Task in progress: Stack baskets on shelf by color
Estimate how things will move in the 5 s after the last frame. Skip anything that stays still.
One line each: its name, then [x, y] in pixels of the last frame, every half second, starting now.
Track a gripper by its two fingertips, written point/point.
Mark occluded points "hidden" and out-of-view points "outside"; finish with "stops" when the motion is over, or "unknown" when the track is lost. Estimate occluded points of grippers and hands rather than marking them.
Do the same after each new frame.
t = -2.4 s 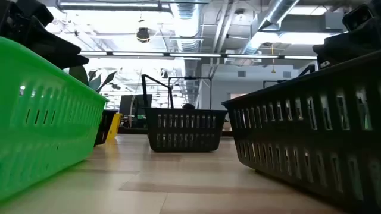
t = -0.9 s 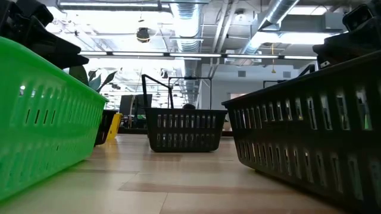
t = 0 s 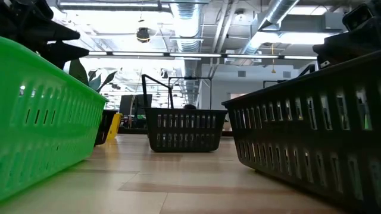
small yellow basket: [100, 128] [100, 128] [100, 128] [100, 128] [100, 128] [100, 128] [100, 127] [101, 127] [103, 127] [105, 126] [105, 109]
robot's left gripper: [89, 51]/[81, 37] [90, 49]/[84, 32] [91, 26]/[84, 3] outside outside outside outside outside outside stops
robot's right gripper: [325, 41]/[313, 49] [324, 38]/[314, 49] [315, 5]/[306, 17] outside/[255, 2] [156, 20]/[161, 24] [93, 61]/[102, 60] [97, 107]/[104, 102] [97, 106]/[103, 102] [108, 116]/[112, 111] [116, 118]/[118, 115] [121, 114]/[121, 114]

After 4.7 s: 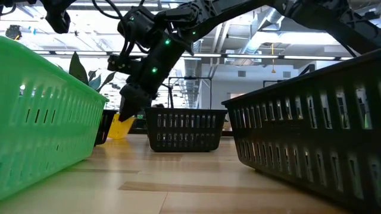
small yellow basket: [106, 125] [105, 100] [125, 72] [188, 40] [196, 82] [198, 107] [197, 112] [194, 112] [187, 112] stops
robot's left gripper: outside outside outside outside outside outside outside [90, 2]/outside [90, 3]/outside [90, 7]/outside [90, 8]/outside
robot's right gripper: [120, 120]/[121, 119] [114, 99]/[114, 99] [150, 50]/[150, 50] [218, 26]/[217, 26] [218, 81]/[218, 81] [217, 102]/[217, 100] [217, 74]/[216, 73] [226, 116]/[226, 115] [223, 91]/[223, 91] [172, 79]/[176, 78] [168, 101]/[172, 96]

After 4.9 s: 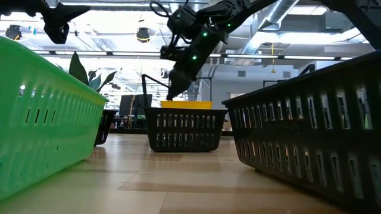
small yellow basket: [186, 112] [186, 112] [188, 112] [190, 104] [192, 98] [194, 104] [196, 111] stops
robot's right gripper: [167, 99]/[171, 95] [174, 107]/[176, 104] [183, 109]/[183, 108] [203, 97]/[203, 97] [202, 99]/[200, 98] [206, 101]/[200, 98] [209, 78]/[202, 73] [229, 101]/[228, 101] [219, 104]/[219, 104] [191, 79]/[192, 79] [175, 92]/[182, 92]

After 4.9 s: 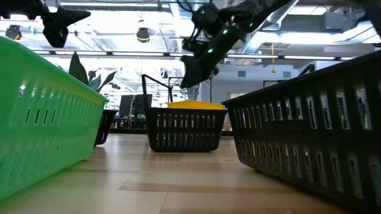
small yellow basket: [196, 111] [192, 111] [189, 111] [185, 111] stops
robot's left gripper: [90, 13]/outside [89, 14]/outside [89, 13]/outside [89, 14]/outside [89, 14]/outside [88, 12]/outside [87, 12]/outside [87, 12]/outside [85, 11]/outside stops
robot's right gripper: [177, 87]/[184, 87] [177, 106]/[183, 105] [183, 109]/[183, 109] [179, 108]/[181, 107] [191, 67]/[197, 69] [254, 49]/[266, 53] [237, 89]/[257, 90] [237, 115]/[254, 113] [241, 116]/[245, 115] [234, 116]/[250, 114] [231, 122]/[245, 120]

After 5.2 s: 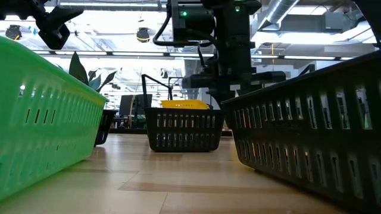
small yellow basket: hidden hidden [208, 46] [195, 59] [185, 79] [186, 88] [187, 90] [187, 97] [185, 108] stops
robot's left gripper: [83, 10]/outside [83, 12]/outside [83, 13]/outside [83, 13]/outside [84, 20]/outside [83, 22]/[71, 1] [83, 23]/[70, 1] [83, 23]/[70, 1] [83, 23]/[70, 1] [71, 19]/outside [64, 40]/[48, 13]
robot's right gripper: [234, 128]/[248, 126] [244, 123]/[245, 123] [216, 49]/[216, 49] [186, 55]/[186, 55] [181, 80]/[181, 80] [182, 84]/[182, 84] [183, 86]/[184, 86] [183, 87]/[186, 87] [175, 68]/[181, 69] [111, 14]/[120, 24] [67, 65]/[75, 66]

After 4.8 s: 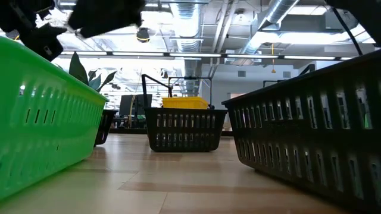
small black basket: [92, 128] [92, 128] [92, 128] [105, 97] [118, 66] [157, 51] [217, 66] [232, 93] [227, 109] [226, 112] [226, 112]
robot's left gripper: [66, 30]/[49, 2] [65, 42]/[50, 16] [66, 43]/[51, 17] [66, 43]/[52, 18] [67, 43]/[52, 18] [67, 43]/[53, 19] [68, 43]/[53, 19] [67, 44]/[52, 20] [69, 44]/[54, 21] stops
robot's right gripper: [70, 25]/[83, 35] [77, 83]/[82, 81] [90, 121]/[92, 114] [92, 116]/[93, 114] [94, 81]/[94, 81] [178, 30]/[178, 30] [225, 52]/[225, 52] [233, 87]/[233, 87] [230, 105]/[230, 105] [230, 107]/[231, 104] [195, 53]/[199, 56]

